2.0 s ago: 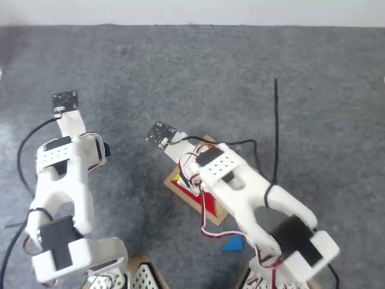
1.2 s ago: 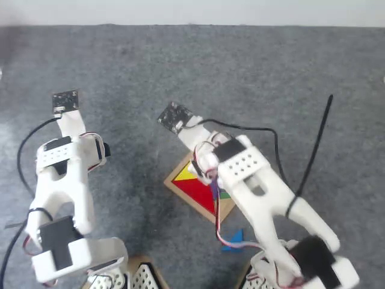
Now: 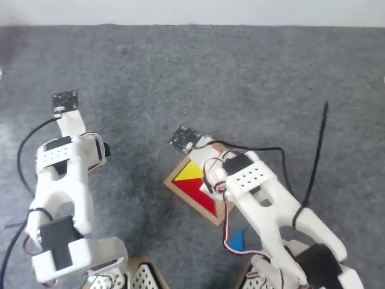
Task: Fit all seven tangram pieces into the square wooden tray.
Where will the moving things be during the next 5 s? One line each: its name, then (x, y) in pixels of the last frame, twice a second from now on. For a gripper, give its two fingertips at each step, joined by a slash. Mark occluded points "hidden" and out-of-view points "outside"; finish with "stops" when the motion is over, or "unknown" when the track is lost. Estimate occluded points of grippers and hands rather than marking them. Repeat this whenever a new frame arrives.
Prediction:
right gripper: (228, 178)/(219, 188) (239, 173)/(231, 182) (231, 171)/(223, 180) (231, 170)/(222, 179) (236, 169)/(227, 178) (254, 170)/(246, 178) (255, 189)/(250, 201) (245, 222)/(244, 239) (238, 232)/(241, 248) (236, 233)/(240, 249) (234, 235)/(238, 248)

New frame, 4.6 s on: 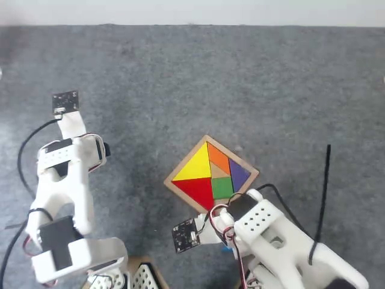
blue triangle piece: (235, 243) hidden hidden (231, 218) (229, 196) hidden hidden hidden hidden hidden hidden
right gripper: (235, 234)/(239, 249) (234, 236)/(238, 248) (233, 234)/(236, 243) (232, 211)/(233, 222) (231, 189)/(229, 199) (232, 183)/(224, 190) (221, 190)/(210, 191) (233, 184)/(221, 184) (224, 188)/(215, 194) (223, 186)/(215, 194) (226, 178)/(218, 186)

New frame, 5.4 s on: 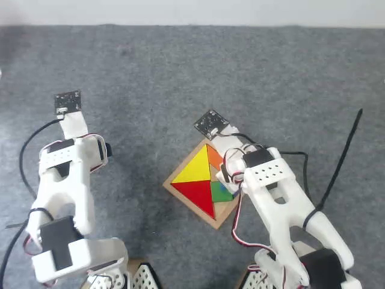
blue triangle piece: (228, 185) hidden hidden hidden (225, 197) (219, 204) (214, 207) (211, 209) hidden hidden hidden
right gripper: (234, 180)/(226, 188) (227, 184)/(220, 191) (235, 184)/(227, 191) (236, 185)/(229, 193) (234, 189)/(226, 197) (229, 194)/(221, 202) (224, 198)/(216, 208) (221, 197)/(213, 207) (214, 199)/(206, 209) (207, 200)/(200, 211) (203, 198)/(196, 209)

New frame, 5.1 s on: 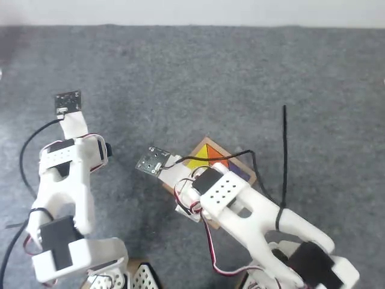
left gripper: (93, 152)/(108, 146) (93, 152)/(108, 146) (93, 152)/(108, 146) (93, 152)/(108, 146) (93, 152)/(108, 146) (93, 152)/(108, 146) (95, 151)/(112, 146) (100, 149)/(118, 147) (105, 149)/(124, 149) (111, 157)/(128, 158) (112, 158)/(129, 160)
right gripper: (202, 198)/(196, 209) (207, 198)/(201, 209) (215, 196)/(209, 207) (220, 196)/(213, 207) (221, 199)/(215, 209) (223, 201)/(216, 211) (241, 195)/(232, 204) (270, 184)/(258, 190) (295, 177)/(281, 181) (307, 184)/(293, 191) (309, 185)/(296, 193)

